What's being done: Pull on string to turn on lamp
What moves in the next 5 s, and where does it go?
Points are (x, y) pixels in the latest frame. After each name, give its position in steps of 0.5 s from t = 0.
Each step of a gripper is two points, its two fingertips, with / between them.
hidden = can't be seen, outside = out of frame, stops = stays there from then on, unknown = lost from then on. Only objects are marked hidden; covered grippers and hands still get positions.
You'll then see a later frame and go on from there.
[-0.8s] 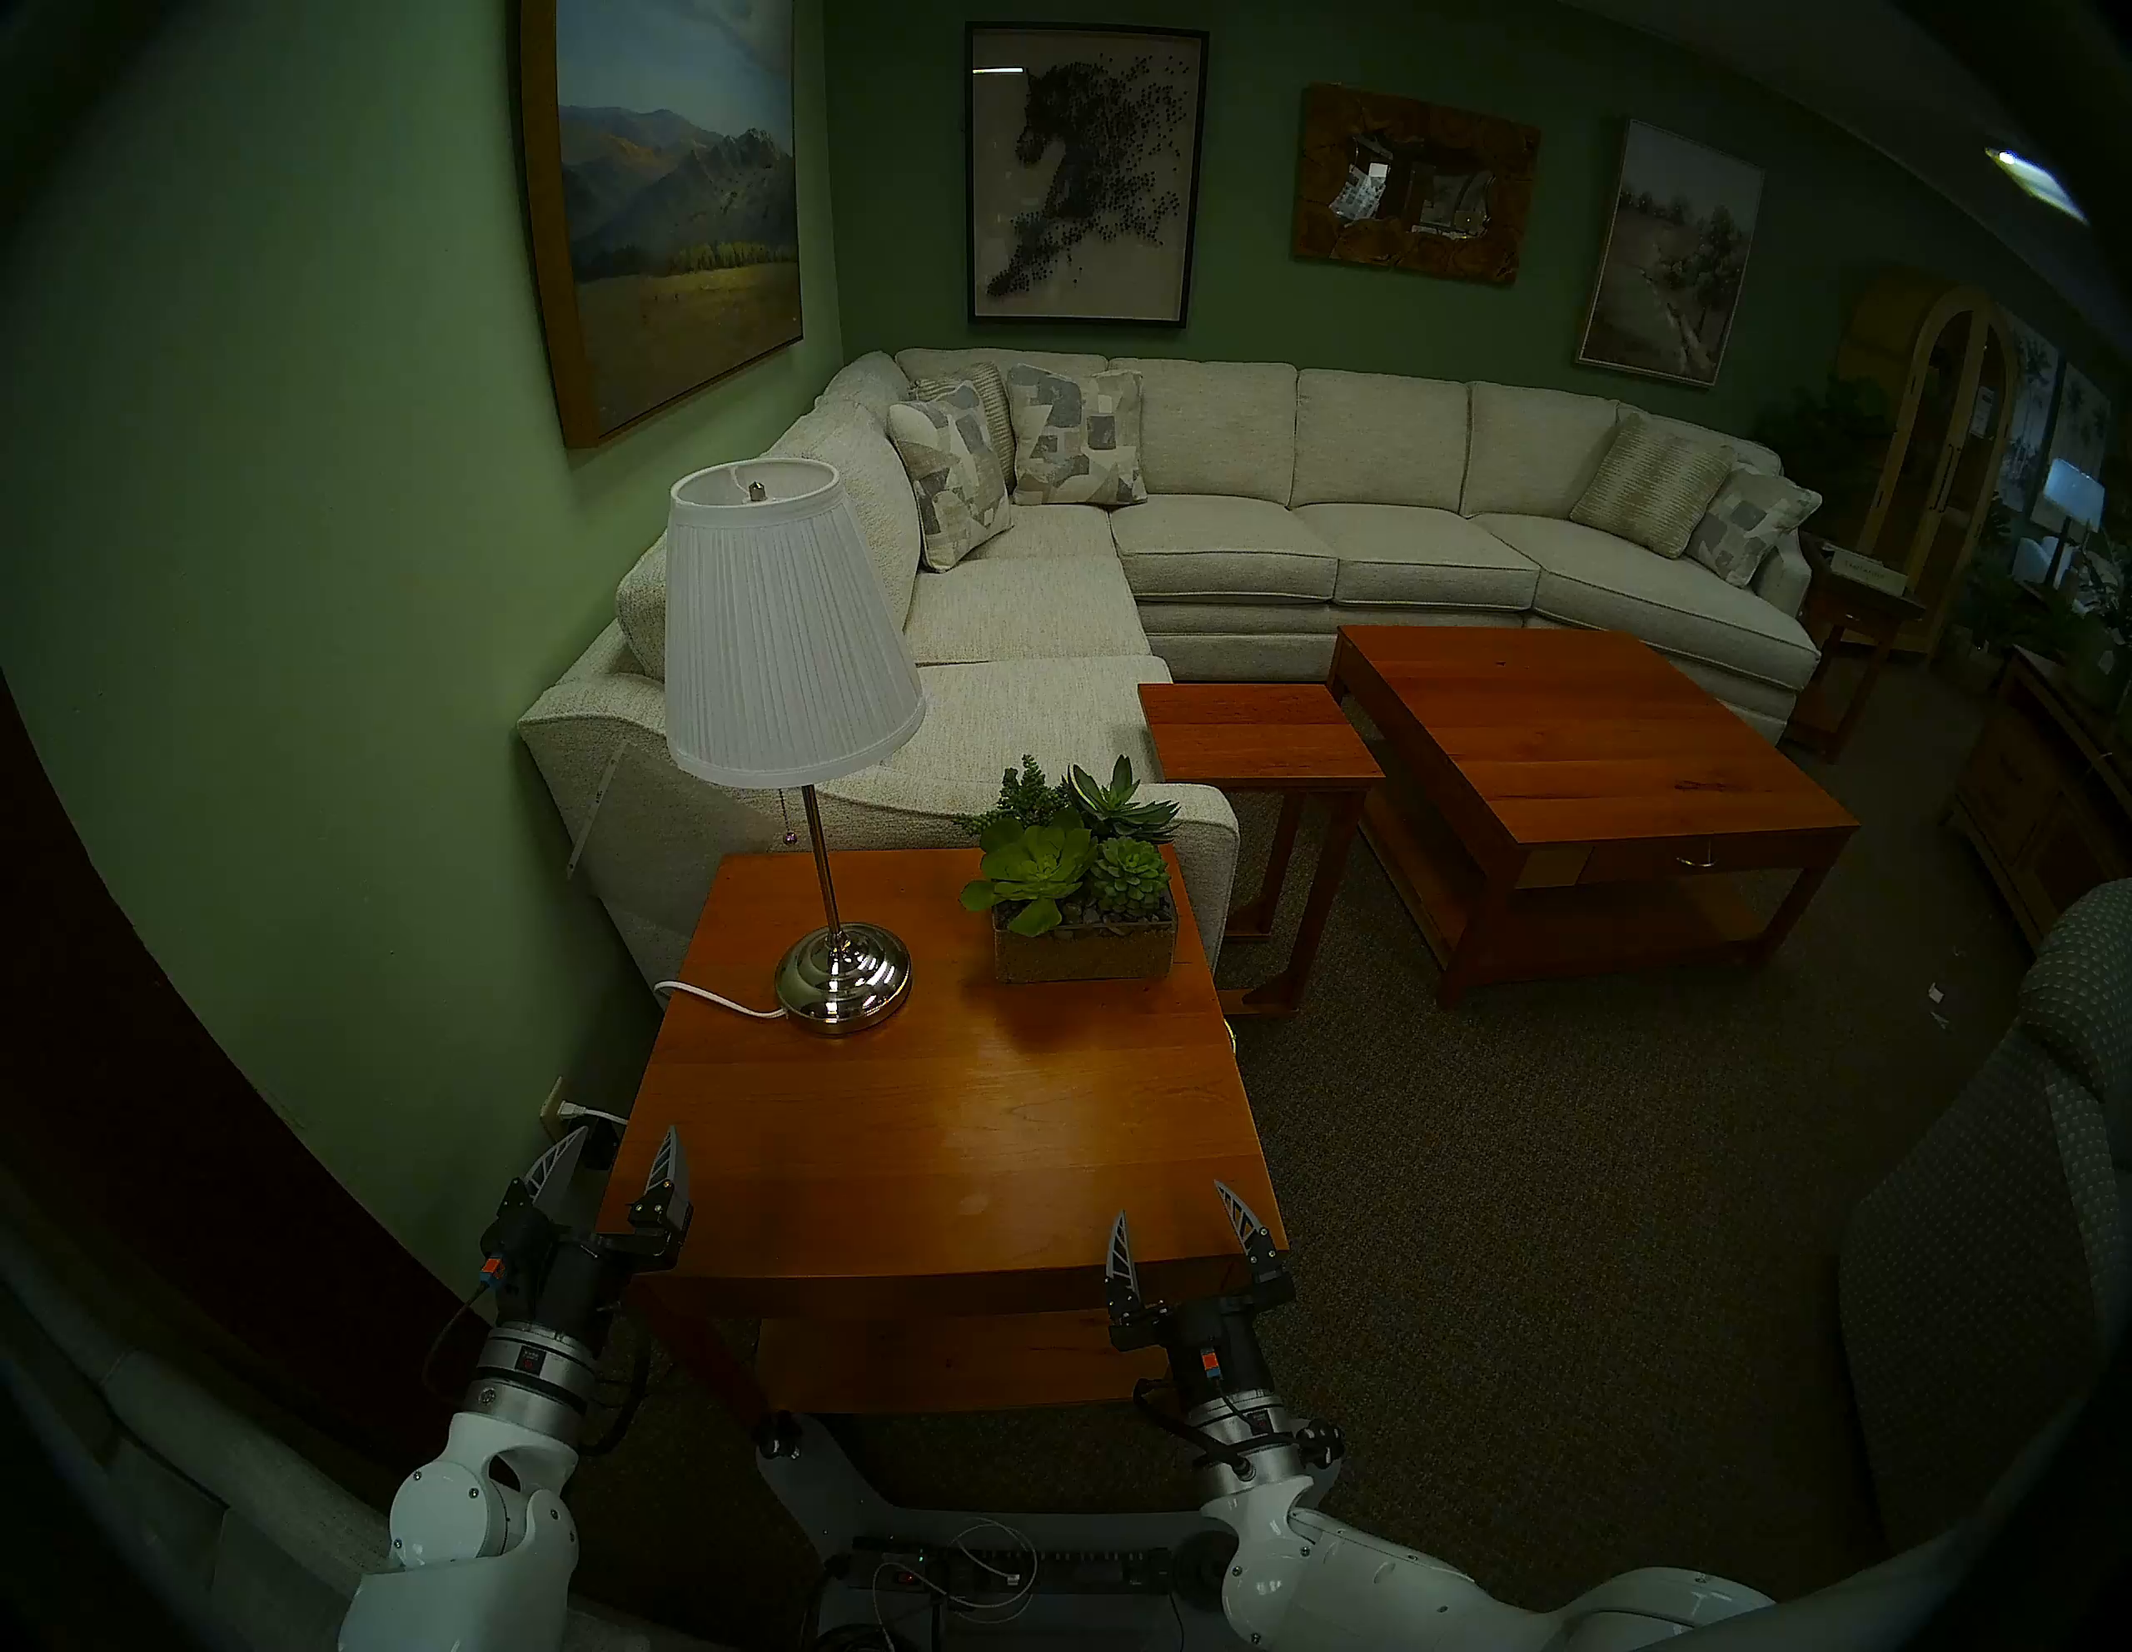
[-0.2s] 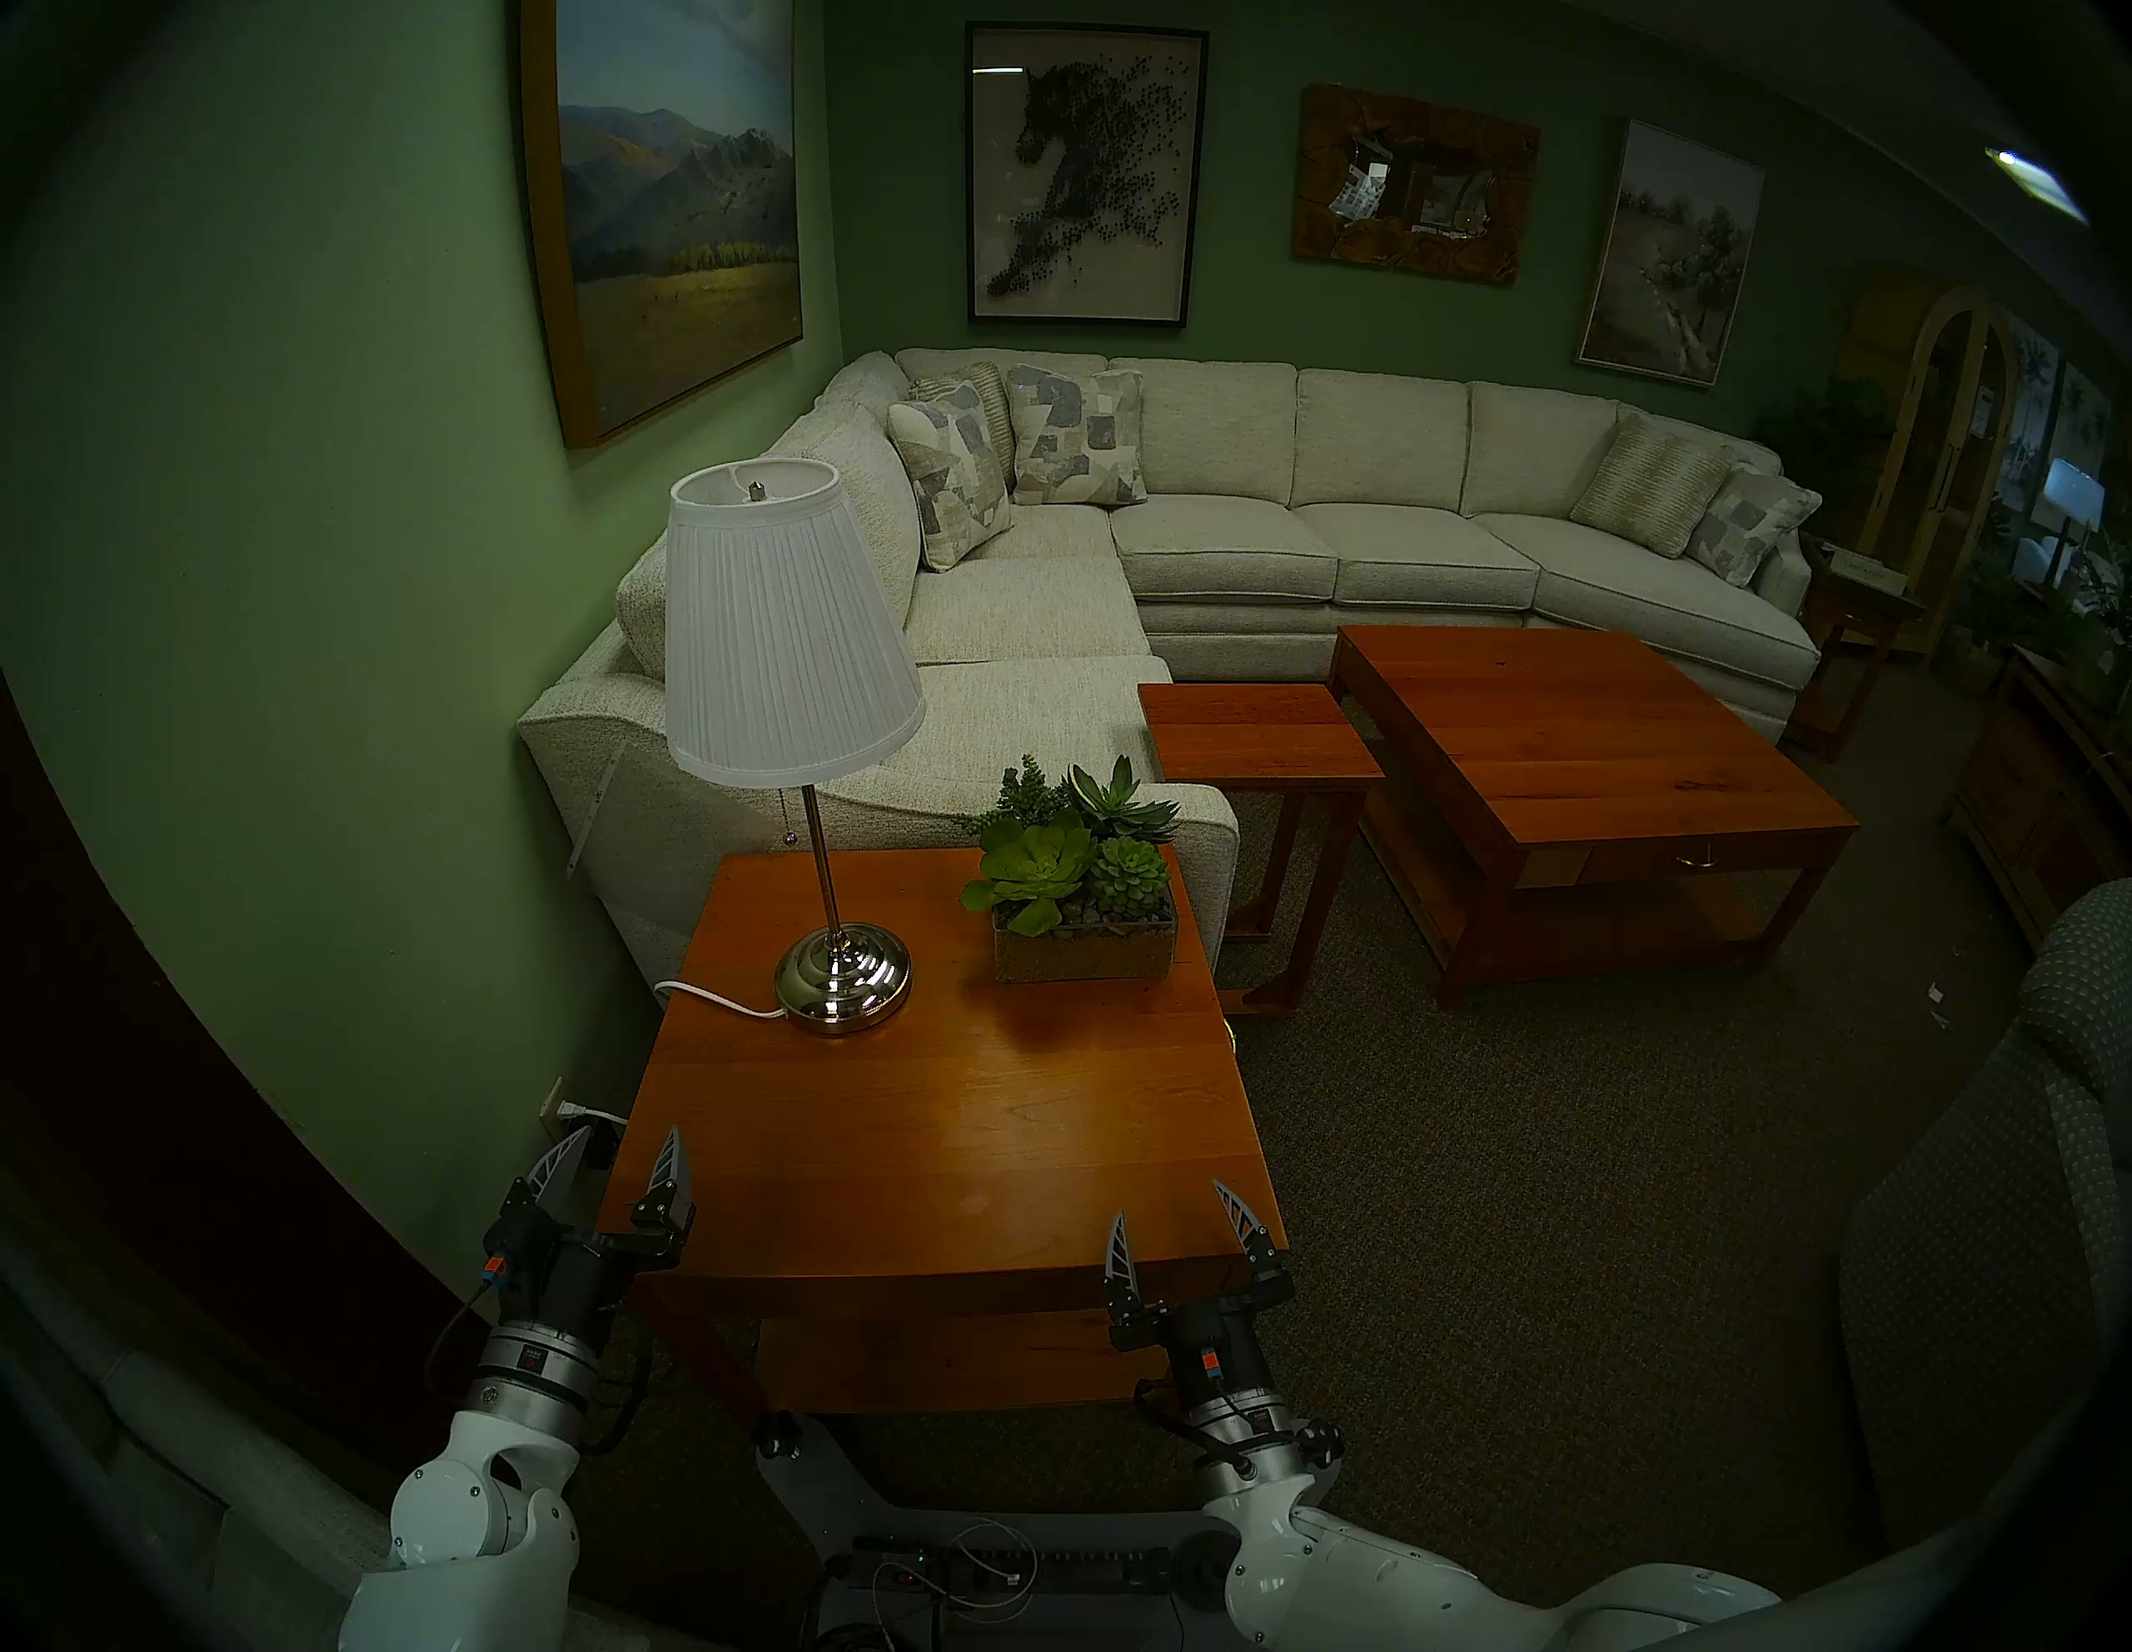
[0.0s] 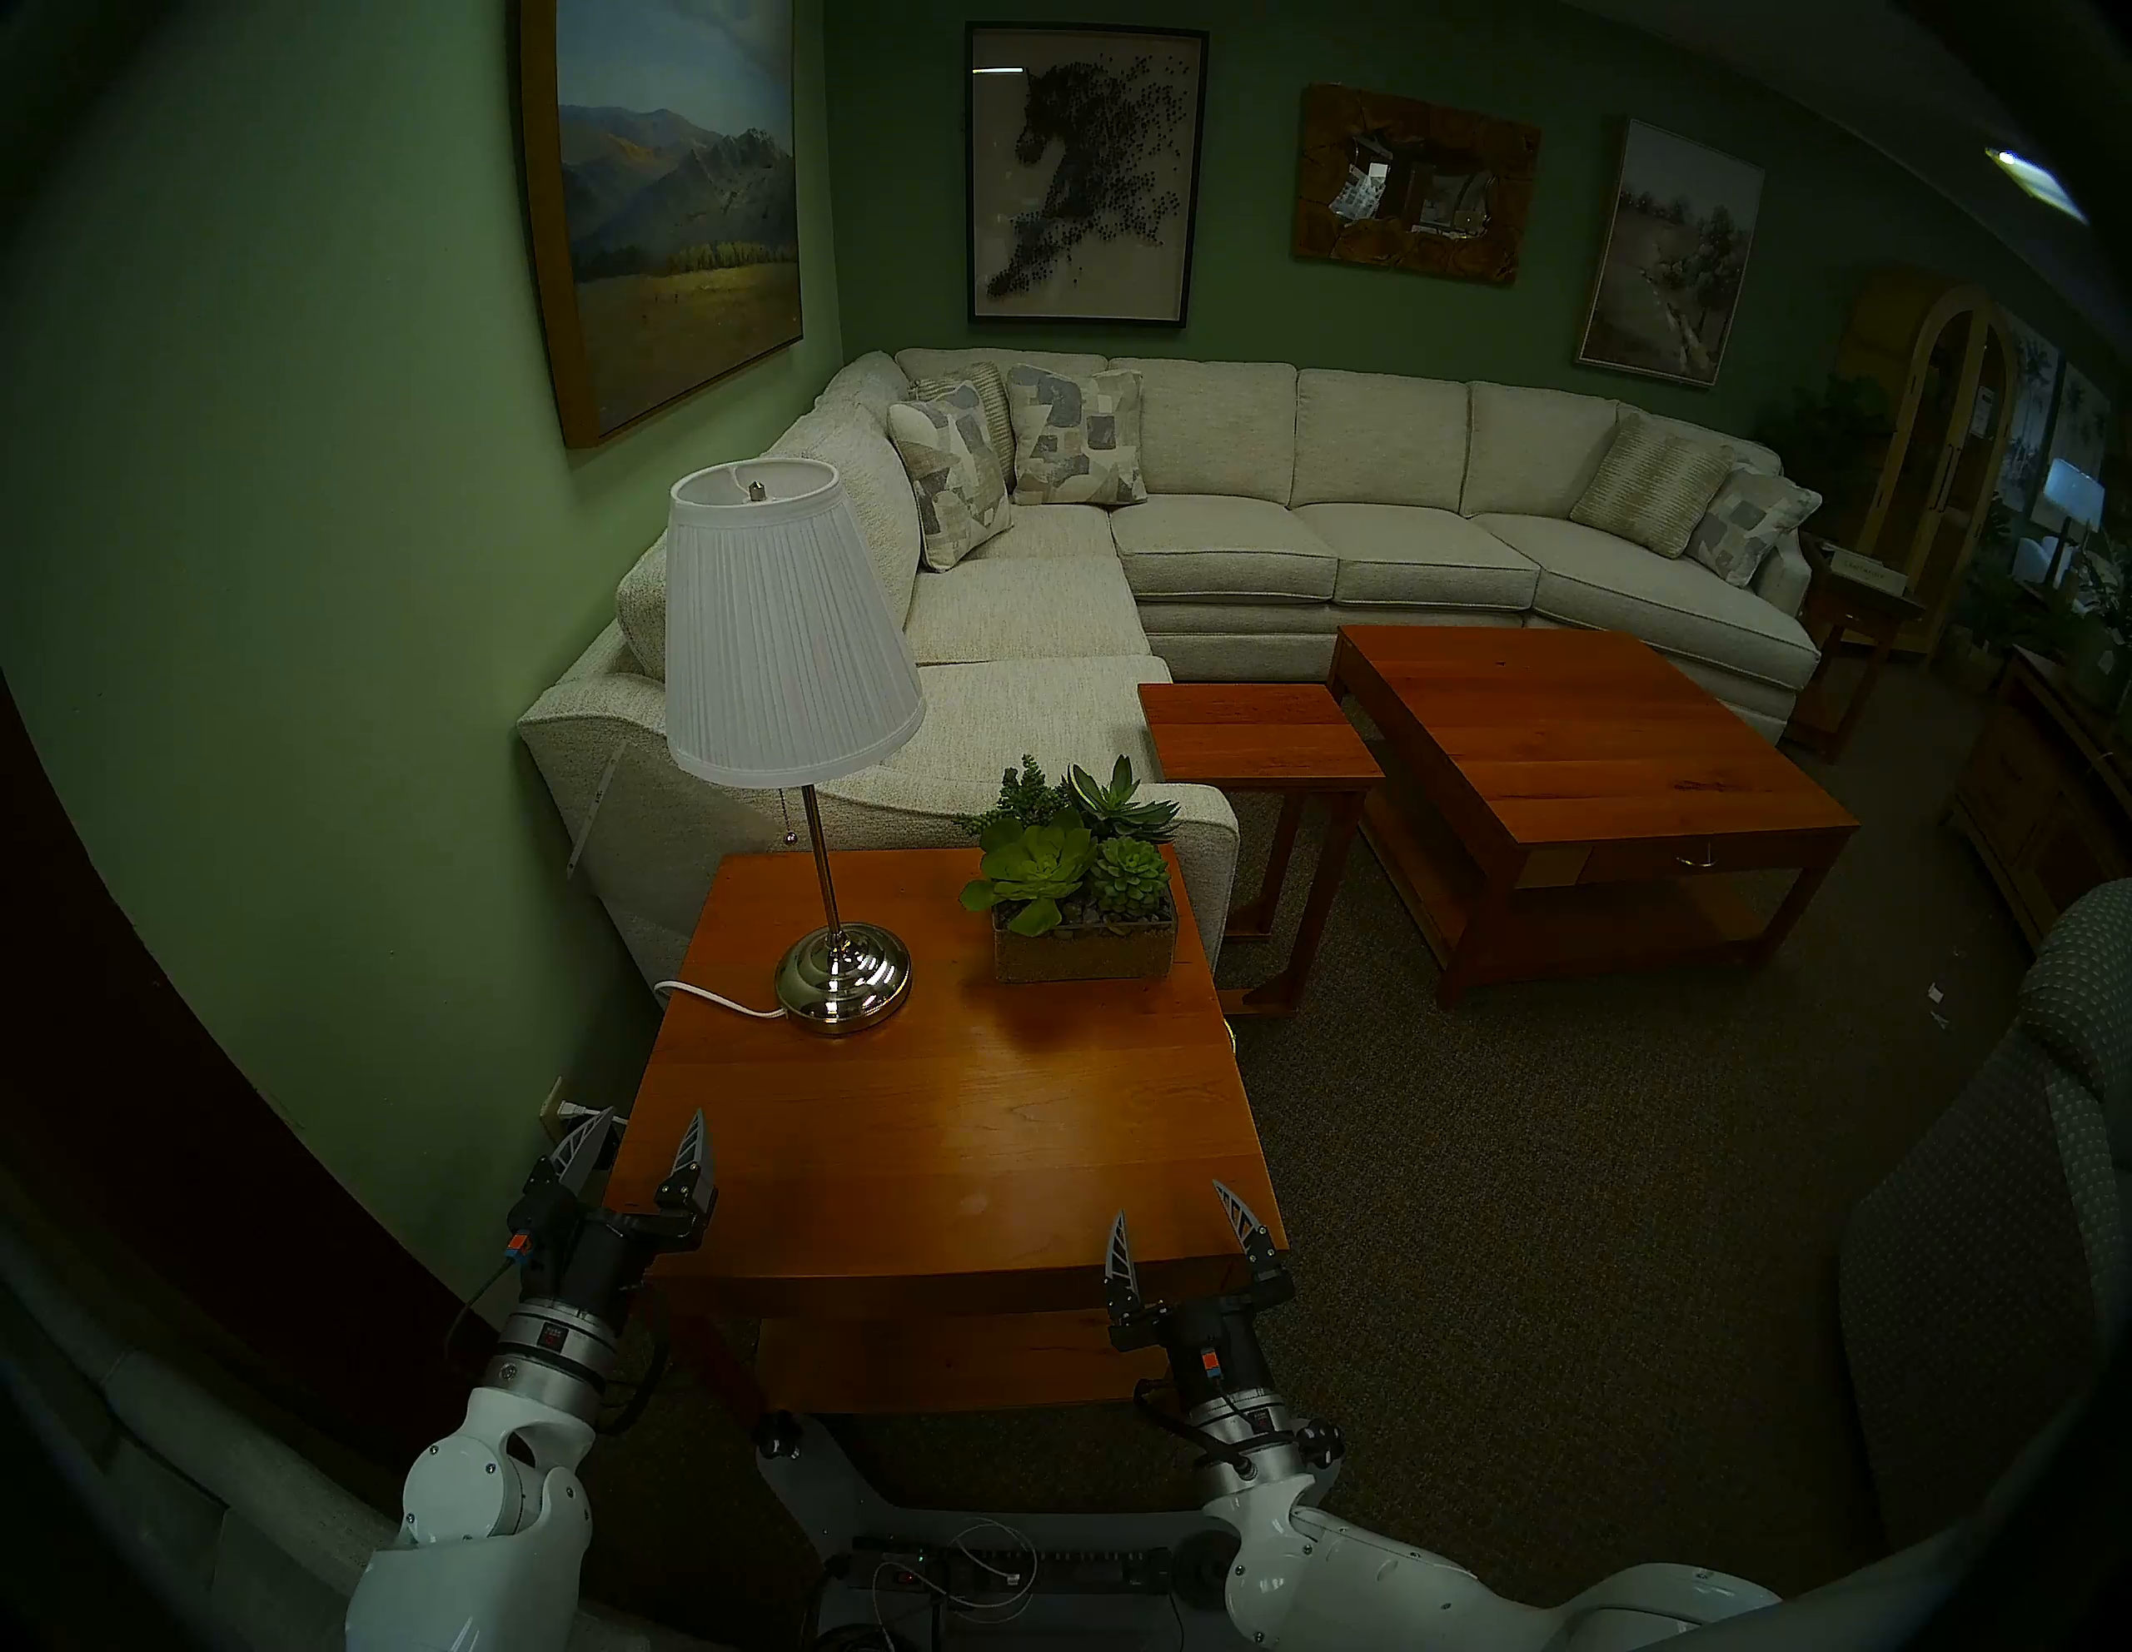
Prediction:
robot's left gripper: (574, 1139)/(663, 1141) (625, 1038)/(713, 1041) (647, 965)/(736, 970) (651, 906)/(741, 914) (665, 874)/(754, 880) (679, 855)/(766, 857) (686, 834)/(772, 838) (677, 812)/(762, 818) (684, 814)/(768, 819) (685, 803)/(768, 808) (694, 798)/(735, 800)

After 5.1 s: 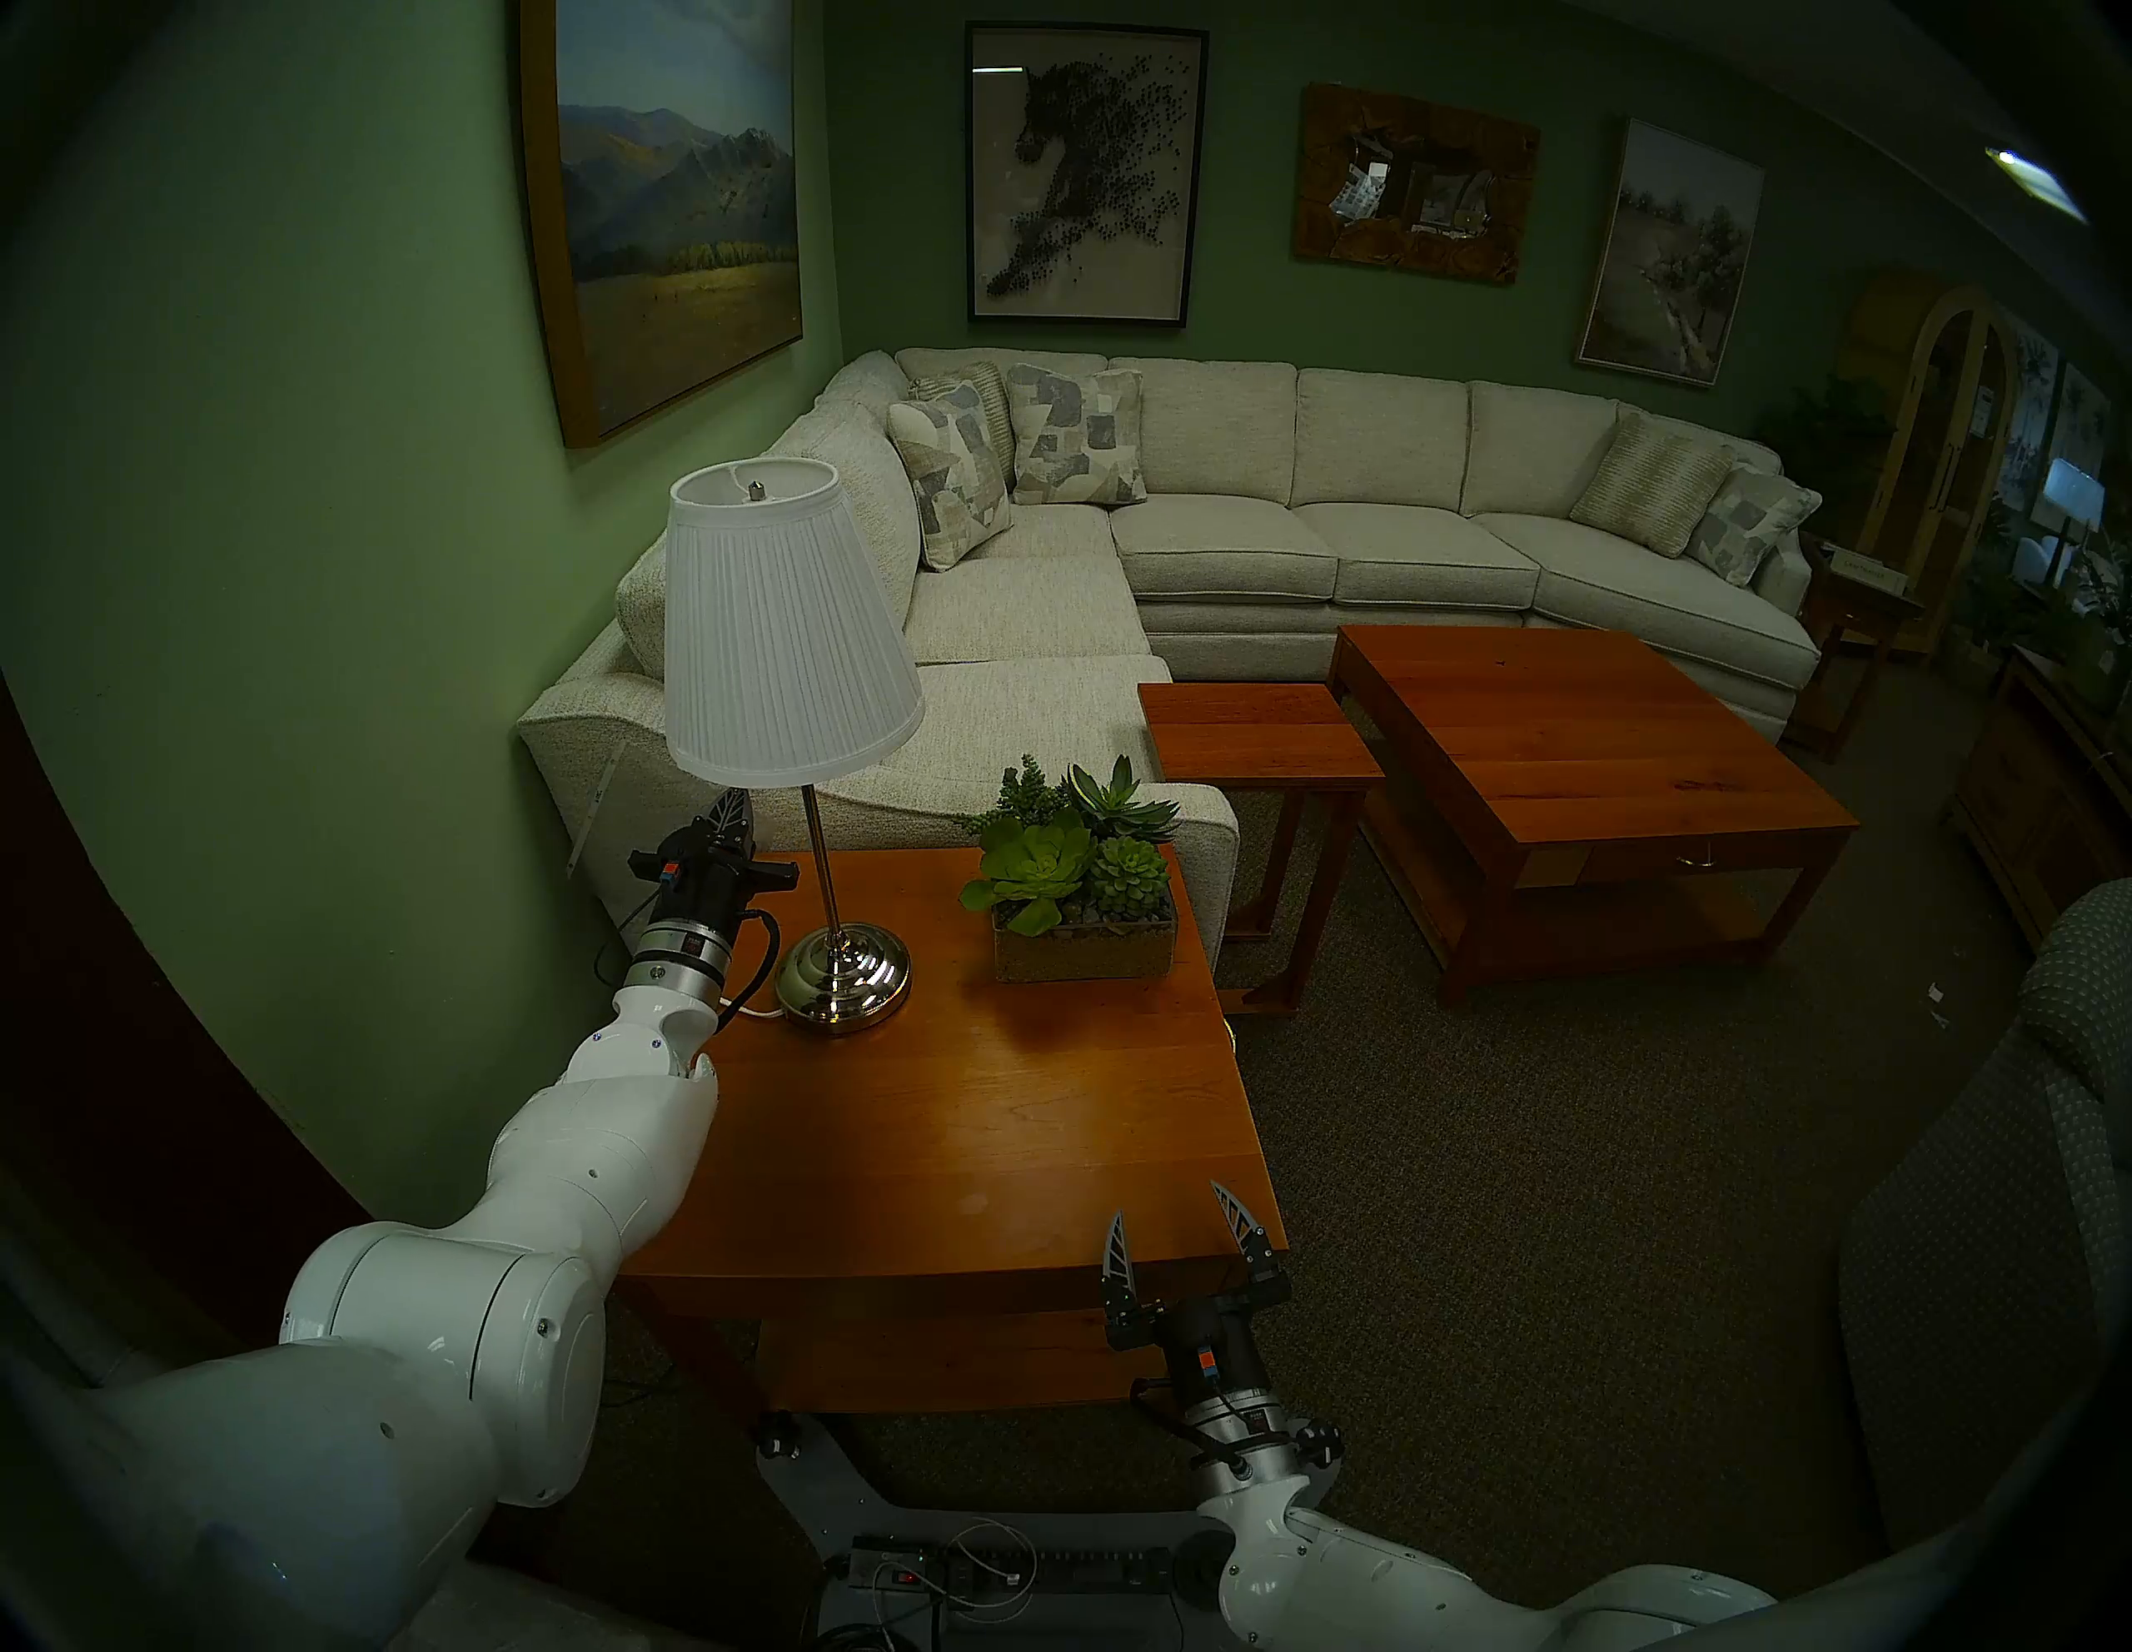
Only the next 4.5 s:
lamp pull chain: (740, 796) (760, 799) (769, 819) (775, 820) (772, 807) (772, 802) (779, 810) stops
robot's left gripper: (699, 798)/(731, 801) (735, 812)/(738, 812) (749, 840)/(752, 840) (758, 842)/(762, 842) (750, 819)/(753, 819) (746, 805)/(749, 805) (741, 836)/(758, 838) (698, 879)/(753, 884) (670, 927)/(708, 929) (660, 966)/(725, 969)

